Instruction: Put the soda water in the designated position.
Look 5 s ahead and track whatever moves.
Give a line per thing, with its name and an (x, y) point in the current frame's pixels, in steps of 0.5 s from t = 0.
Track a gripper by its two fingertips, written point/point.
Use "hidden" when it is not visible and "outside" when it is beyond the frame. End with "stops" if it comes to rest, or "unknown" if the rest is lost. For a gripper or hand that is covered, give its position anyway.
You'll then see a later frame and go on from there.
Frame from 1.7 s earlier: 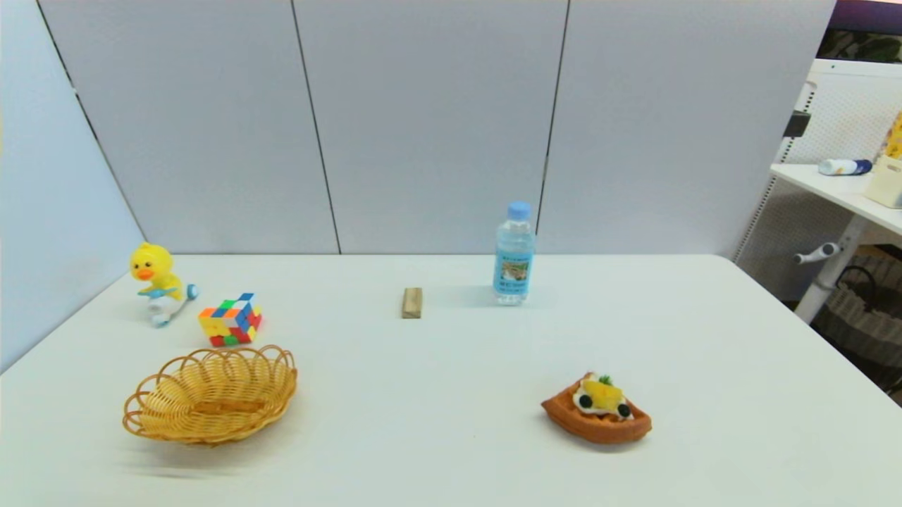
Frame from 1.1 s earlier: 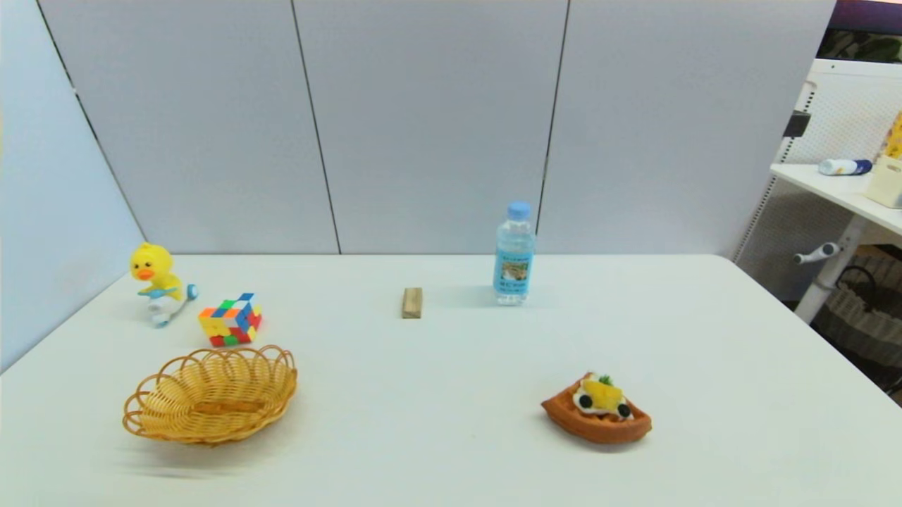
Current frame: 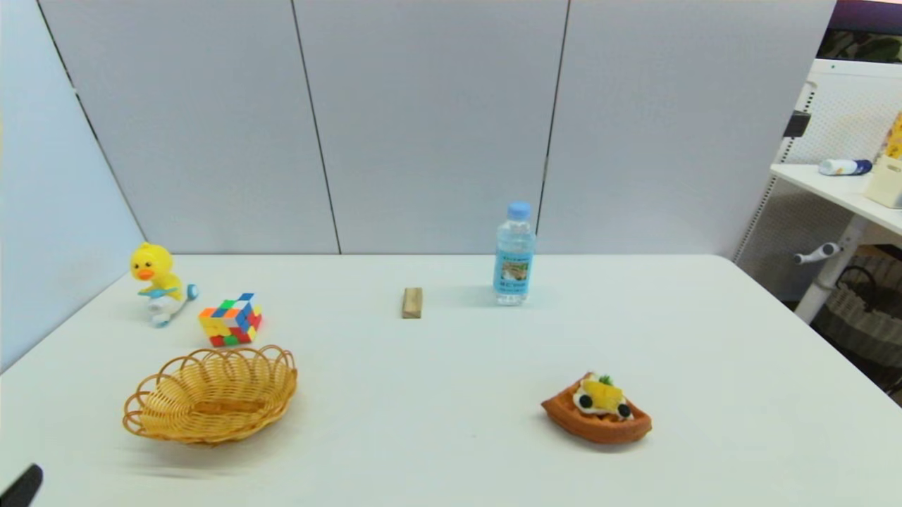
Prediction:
clear soda water bottle with blue cap and label: (514, 255) (514, 255) (514, 255) (514, 255) (514, 255) (514, 255) (514, 255) (516, 254) (493, 206) (468, 155) (444, 104)
robot's left gripper: outside outside/(78, 146) (303, 53)/(387, 53) (439, 86)/(508, 90) (502, 155)/(561, 169) (520, 203)/(572, 223) (517, 224)/(566, 243) (513, 231)/(560, 249) (521, 235)/(549, 246) (518, 201)/(548, 210) (448, 98)/(487, 105)

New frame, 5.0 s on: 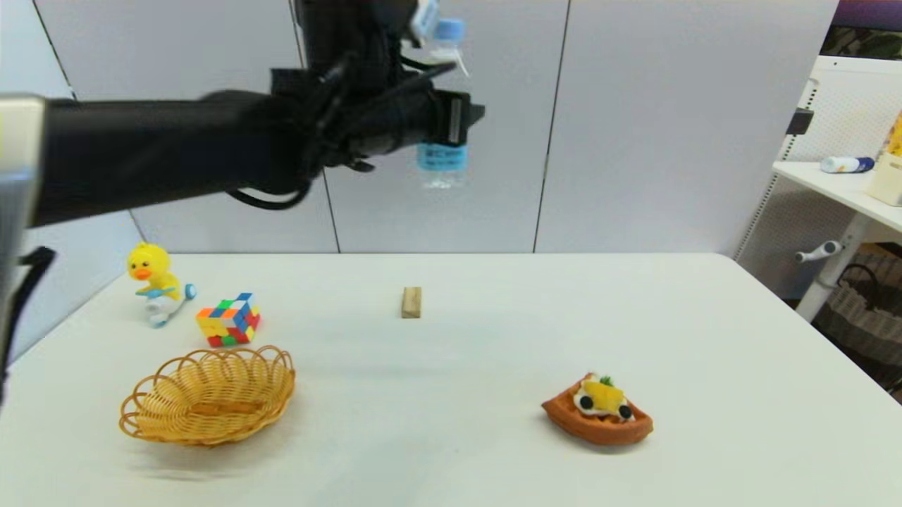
clear soda water bottle with blue cap and label: (444, 104) (267, 103) (252, 166) (250, 231) (266, 258) (277, 275) (288, 286) (299, 283) stops
robot's left gripper: (448, 98)/(487, 105) (268, 92)/(313, 101) (256, 159)/(293, 164) (261, 214)/(294, 220) (277, 241)/(308, 247) (291, 256)/(320, 265) (299, 266)/(327, 276) (295, 261)/(333, 274) (276, 212)/(324, 226) (159, 76)/(237, 83) outside/(88, 198)

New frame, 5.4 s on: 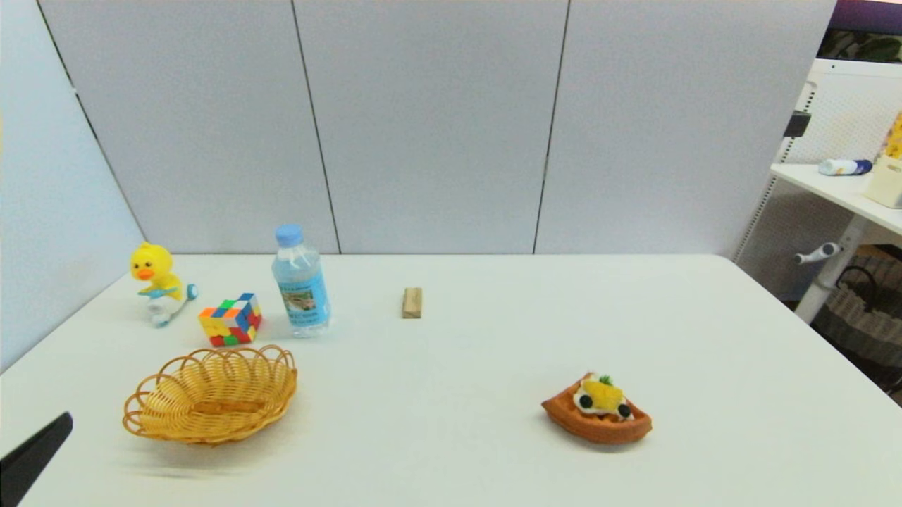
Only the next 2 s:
robot's left gripper: outside/(38, 431) outside outside stops

